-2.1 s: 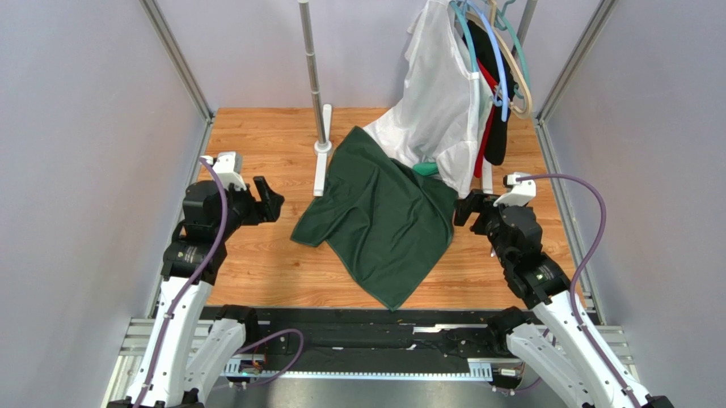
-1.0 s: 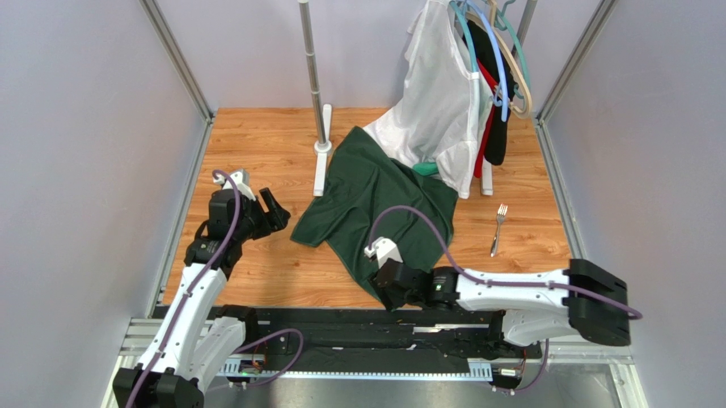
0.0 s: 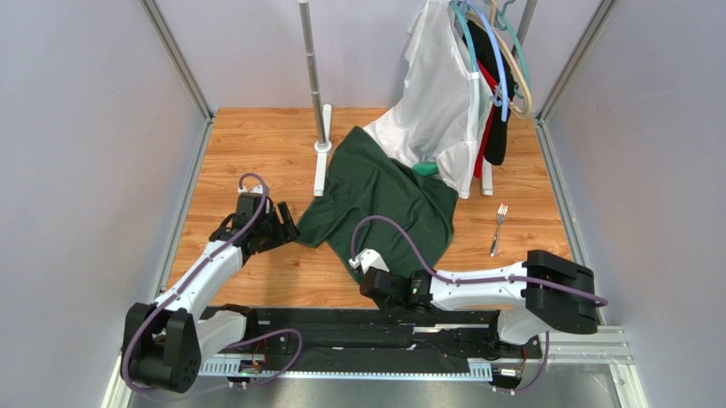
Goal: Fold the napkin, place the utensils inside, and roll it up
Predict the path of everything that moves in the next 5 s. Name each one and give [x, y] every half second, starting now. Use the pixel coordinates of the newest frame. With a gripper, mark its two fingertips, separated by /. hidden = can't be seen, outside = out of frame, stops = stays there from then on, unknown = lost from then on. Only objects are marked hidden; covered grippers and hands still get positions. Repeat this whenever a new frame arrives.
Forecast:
dark green napkin: [380, 215] [381, 216] [381, 217] [381, 218] [381, 218] [381, 219] [378, 226] [374, 230] stops
robot's left gripper: [277, 242]/[298, 234] [284, 247]/[300, 241] [287, 238]/[295, 236] [289, 241]/[297, 239] [292, 239]/[295, 239] [294, 239]/[294, 239] [273, 235]/[273, 235] [265, 239]/[265, 239] [250, 236]/[278, 225] [330, 210]/[359, 210] [356, 235]/[382, 235]
robot's right gripper: [381, 302]/[383, 301] [389, 304]/[389, 304] [390, 305]/[390, 305] [391, 305]/[391, 305] [391, 304]/[391, 304] [393, 305]/[393, 305] [392, 317]/[392, 317] [389, 318]/[389, 317] [384, 256]/[413, 245] [407, 230]/[434, 229] [403, 243]/[428, 244]

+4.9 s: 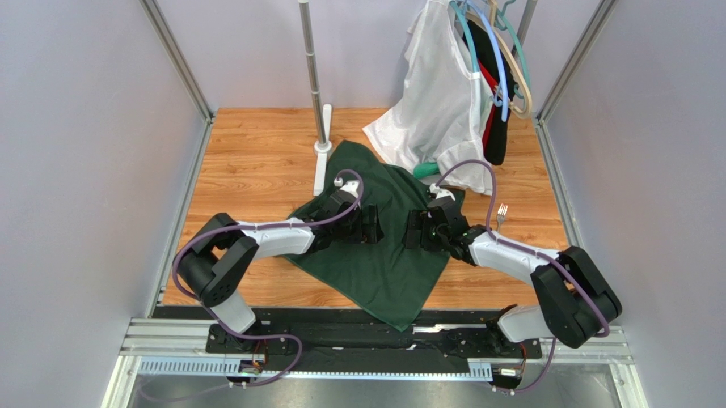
robot's left gripper: [357, 234]/[382, 234] [346, 246]/[372, 245] [351, 207]/[377, 206] [355, 199]/[380, 199] [362, 203]/[386, 203] [365, 199]/[389, 199] [359, 217]/[384, 218] [358, 205]/[382, 204] [356, 195]/[381, 196] [334, 192]/[360, 192] [320, 203]/[347, 202]
robot's right gripper: [403, 242]/[428, 243] [408, 261]/[435, 263] [421, 225]/[449, 229] [435, 221]/[460, 231] [453, 223]/[476, 238] [448, 226]/[473, 239] [415, 243]/[440, 249] [403, 231]/[428, 237] [397, 223]/[422, 222] [383, 306]/[402, 294] [383, 326]/[394, 313]

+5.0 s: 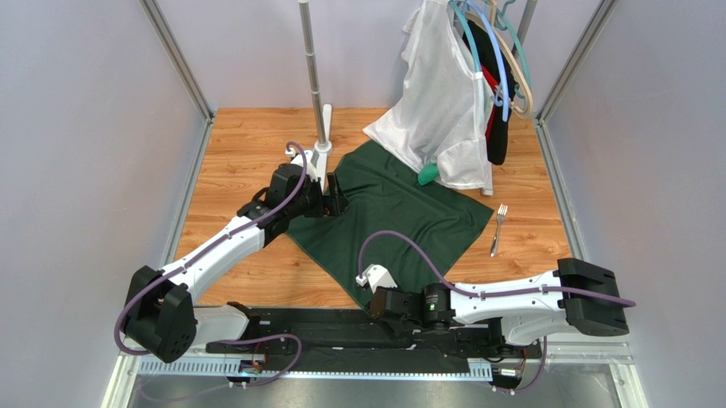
dark green napkin: [386, 227] [386, 228] [386, 228] [385, 228] [383, 231] [381, 240] [378, 249] stops
robot's left gripper: [320, 203]/[347, 202] [319, 206]/[346, 205] [318, 206]/[344, 205] [315, 204]/[342, 203] [312, 204]/[338, 203] [311, 206]/[338, 204] [309, 206]/[336, 205] [305, 207]/[332, 206] stops
robot's right gripper: [383, 325]/[395, 312] [384, 333]/[392, 322] [386, 332]/[393, 322] [387, 327]/[390, 323] [389, 333]/[390, 331] [386, 347]/[387, 345] [385, 362]/[386, 360] [389, 329]/[389, 328] [390, 287]/[390, 287] [384, 331]/[384, 331] [387, 343]/[387, 343]

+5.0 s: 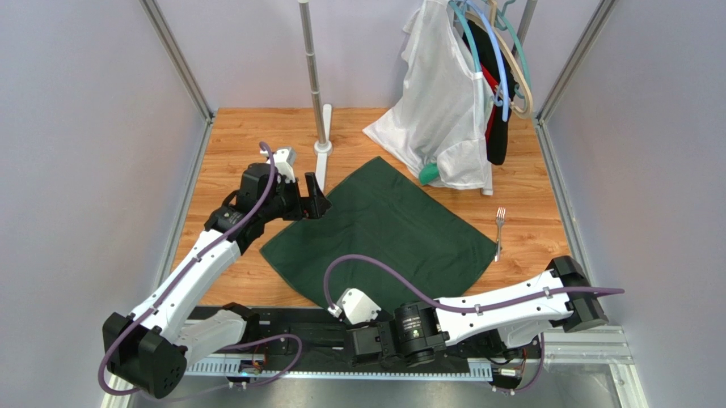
dark green napkin: [377, 252] [375, 256] [376, 253] [377, 244] [377, 235] [375, 229] [375, 223] stops
robot's left gripper: [302, 205]/[329, 204] [301, 205]/[329, 204] [294, 199]/[323, 199] [281, 188]/[312, 190] [273, 184]/[304, 186] [266, 185]/[296, 183] stops
robot's right gripper: [387, 343]/[387, 343] [386, 347]/[386, 347] [388, 301]/[388, 301] [391, 237]/[391, 237] [383, 205]/[383, 205] [383, 181]/[383, 181] [378, 170]/[378, 170] [375, 164]/[375, 164] [377, 163]/[377, 163] [373, 159]/[373, 159] [370, 165]/[379, 158]

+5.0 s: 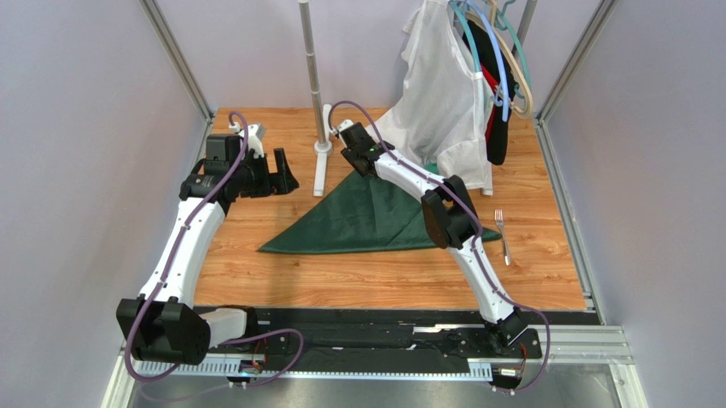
robot's left gripper: [268, 187]/[296, 184] [267, 191]/[295, 188] [321, 200]/[348, 203] [346, 208]/[370, 210] [350, 212]/[374, 215] [349, 215]/[373, 219] [349, 217]/[373, 220] [346, 220]/[370, 224] [338, 217]/[362, 219] [315, 215]/[340, 213] [314, 215]/[339, 213]
robot's right gripper: [369, 166]/[379, 157] [368, 162]/[385, 150] [418, 210]/[433, 206] [457, 224]/[472, 228] [462, 226]/[477, 231] [456, 221]/[469, 227] [465, 226]/[478, 233] [468, 234]/[482, 242] [472, 232]/[489, 241] [500, 230]/[513, 237] [501, 229]/[513, 234]

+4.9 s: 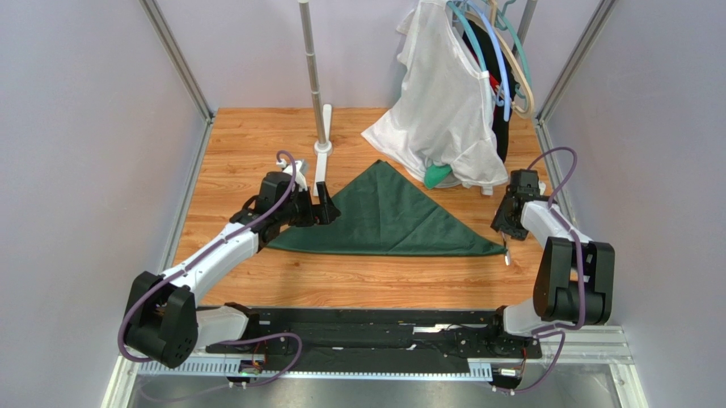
silver fork: [503, 237] [503, 237] [503, 237] [507, 235] [513, 235] [519, 240] [514, 226] [464, 229] [404, 230] [388, 236] [378, 241]
robot's right gripper: [499, 231]/[512, 236] [498, 231]/[510, 235] [500, 231]/[506, 233] [507, 232]/[510, 233] [515, 233]/[515, 234] [522, 238]/[522, 239] [524, 217]/[525, 217] [464, 224]/[464, 225] [406, 221]/[407, 222] [393, 228]/[394, 229] [385, 236]/[385, 237]

